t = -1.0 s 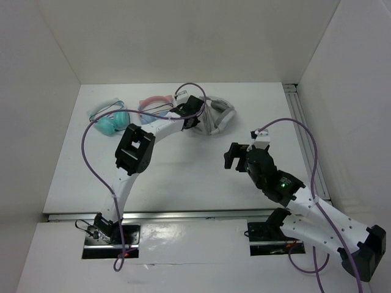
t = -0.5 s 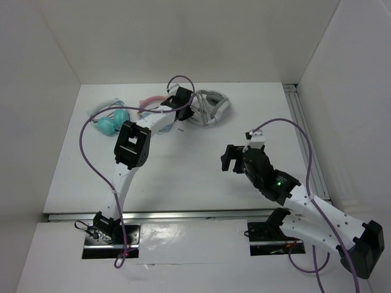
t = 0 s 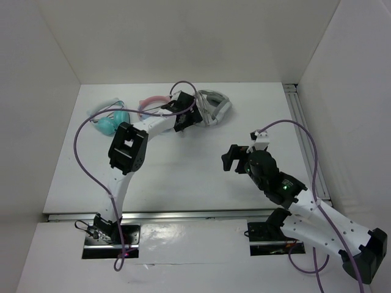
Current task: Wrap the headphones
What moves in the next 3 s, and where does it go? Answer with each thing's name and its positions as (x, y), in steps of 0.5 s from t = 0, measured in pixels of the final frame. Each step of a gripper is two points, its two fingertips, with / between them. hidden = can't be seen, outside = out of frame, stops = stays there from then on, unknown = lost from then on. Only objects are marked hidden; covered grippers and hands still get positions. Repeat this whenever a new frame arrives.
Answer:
robot's left gripper: (183, 128)/(199, 121) (183, 136)/(199, 129) (183, 135)/(200, 129) (154, 155)/(174, 153) (109, 182)/(126, 182) (98, 186)/(115, 186) unknown
robot's right gripper: (223, 156)/(243, 155) (223, 158)/(243, 157) (222, 160)/(241, 158) (237, 146)/(257, 143) (268, 165)/(288, 159) (275, 172)/(298, 168) unknown

